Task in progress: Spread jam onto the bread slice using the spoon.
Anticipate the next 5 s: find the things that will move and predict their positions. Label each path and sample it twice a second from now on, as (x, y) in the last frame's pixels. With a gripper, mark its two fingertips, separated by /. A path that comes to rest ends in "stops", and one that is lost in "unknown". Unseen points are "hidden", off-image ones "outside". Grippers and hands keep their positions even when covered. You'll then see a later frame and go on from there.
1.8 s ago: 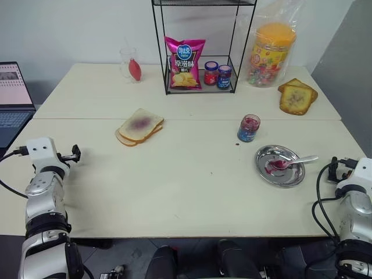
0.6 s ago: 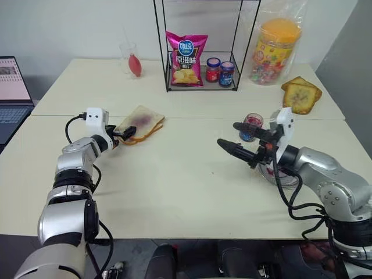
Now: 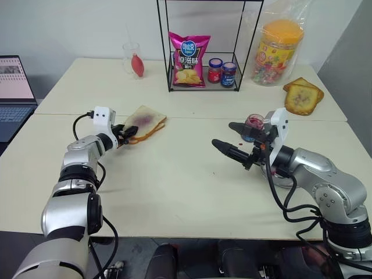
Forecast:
white bread slice: (144, 122) (145, 121) (162, 105) (186, 148) (195, 165) stops
metal spoon: hidden hidden hidden (298, 163) (298, 163) (299, 164) (297, 164) (292, 162) (288, 160) (286, 154) (284, 141)
left gripper: (138, 127)/(133, 138) (134, 125)/(133, 134) (149, 101)/(146, 106) (173, 138)/(175, 142) (179, 152)/(183, 159) (179, 145)/(184, 161) (194, 137)/(199, 163) (204, 138)/(211, 165) (215, 140)/(223, 168) (215, 140)/(225, 166) (206, 135)/(217, 160)
right gripper: (212, 141)/(228, 124) (212, 139)/(229, 122) (219, 144)/(234, 126) (228, 174)/(241, 153) (235, 185)/(248, 163) (259, 181)/(274, 168) (297, 174)/(312, 175) (297, 165)/(307, 163) (298, 156)/(302, 151) (298, 147)/(300, 141) (298, 131)/(300, 125)

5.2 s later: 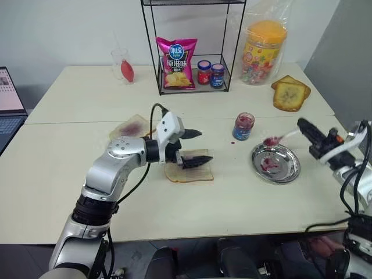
metal spoon: (284, 136) (274, 121) (265, 106) (262, 107) (257, 116) (256, 119) (259, 117) (262, 115) (264, 113) (267, 112) (269, 109)
left gripper: (202, 134)/(213, 158) (202, 128)/(214, 151) (201, 123)/(214, 144) (201, 122)/(215, 143) (202, 122)/(216, 144) (202, 121)/(216, 144) stops
right gripper: (299, 124)/(301, 119) (288, 107)/(289, 102) (277, 91)/(278, 84) (268, 94)/(268, 88) (256, 105)/(256, 101) (255, 108)/(254, 104) (264, 106)/(264, 101) (271, 103)/(271, 99) (275, 102)/(276, 97) (281, 102)/(281, 96) (284, 99)/(285, 94)

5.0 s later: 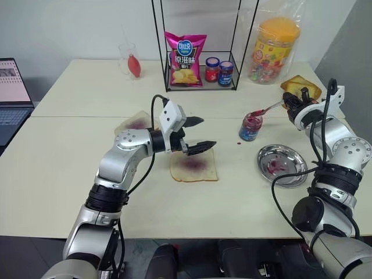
metal spoon: (269, 109) (224, 112) (193, 145) (190, 150) (188, 155) (191, 151) (193, 149) (190, 150) (191, 156) (206, 148) (188, 151)
left gripper: (204, 120)/(217, 142) (194, 142)/(206, 164) (167, 169)/(184, 188) (166, 173)/(182, 192) (164, 177)/(180, 196) (164, 176)/(179, 196) stops
right gripper: (284, 99)/(285, 94) (234, 94)/(233, 88) (191, 129)/(189, 125) (187, 135)/(185, 131) (182, 141)/(181, 137) (187, 137)/(186, 133) (192, 134)/(190, 130) (193, 132)/(192, 128) (193, 141)/(192, 137) (209, 132)/(208, 128) (191, 136)/(189, 132)

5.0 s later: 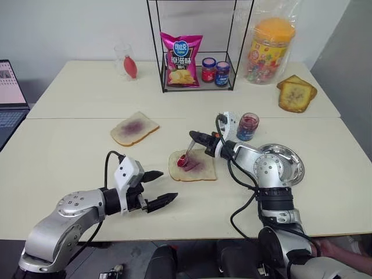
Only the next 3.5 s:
metal spoon: (188, 151) (202, 150) (199, 147) (199, 158) (217, 148) (240, 147) (268, 153) (292, 159)
left gripper: (164, 173)/(178, 194) (164, 172)/(179, 192) (166, 172)/(180, 193) (166, 173)/(180, 194) (171, 174)/(184, 196) (191, 169)/(201, 192) (213, 163)/(220, 188) (231, 157)/(236, 185)
right gripper: (191, 136)/(189, 132) (207, 135)/(205, 131) (205, 130)/(203, 126) (203, 143)/(201, 139) (221, 134)/(220, 130) (248, 133)/(248, 128) (279, 141)/(279, 136) (305, 147)/(305, 141)

